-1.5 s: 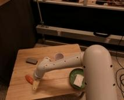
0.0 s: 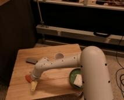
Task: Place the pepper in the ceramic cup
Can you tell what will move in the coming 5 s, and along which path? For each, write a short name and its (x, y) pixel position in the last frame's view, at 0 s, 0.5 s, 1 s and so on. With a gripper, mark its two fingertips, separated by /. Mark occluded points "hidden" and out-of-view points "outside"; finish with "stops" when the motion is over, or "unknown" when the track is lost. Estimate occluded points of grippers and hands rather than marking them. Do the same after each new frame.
red pepper: (30, 80) (29, 80) (29, 80) (28, 80) (28, 80) (27, 81) (26, 81) (26, 81) (26, 79) (26, 78) (26, 77)
robot's right gripper: (30, 90)/(28, 74) (30, 90)/(29, 73) (30, 90)/(29, 74) (30, 90)/(29, 74) (29, 87)/(29, 77) (29, 83)/(29, 80) (29, 82)/(29, 81) (29, 81)/(29, 80) (29, 79)/(29, 78) (30, 79)/(30, 76) (30, 79)/(30, 74)

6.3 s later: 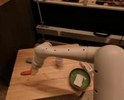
red pepper: (27, 73) (27, 73) (26, 74) (27, 75) (27, 72) (28, 64) (32, 61) (37, 60) (42, 59) (47, 58) (52, 57)
robot's right gripper: (31, 74)/(30, 70) (31, 74)/(30, 71) (31, 75)/(30, 71) (30, 75)/(30, 71) (30, 73)/(30, 72) (32, 63)/(32, 63) (42, 56)/(42, 55) (56, 53)/(56, 52) (58, 52)/(58, 50) (58, 54)/(58, 54) (59, 55)/(59, 54)

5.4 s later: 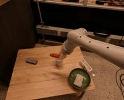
red pepper: (56, 56) (54, 57) (53, 56) (58, 54) (58, 55) (54, 57) (55, 57) (55, 55) (57, 53) (58, 52) (58, 53)
robot's right gripper: (59, 56)/(59, 55) (58, 57)/(58, 56) (57, 56)/(57, 55) (62, 54)/(62, 53) (64, 55)/(64, 54) (57, 57)/(57, 56) (58, 57)/(58, 56) (58, 55)/(59, 55) (60, 54)/(61, 53) (62, 50)/(62, 49) (60, 54)/(60, 53)

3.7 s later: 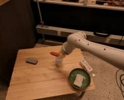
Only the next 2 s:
red pepper: (55, 54) (58, 52) (58, 51) (57, 54) (56, 55)
robot's right gripper: (59, 55)/(59, 54) (61, 52)/(61, 51) (62, 51)/(62, 50) (59, 55)/(59, 54) (60, 55)/(60, 54)

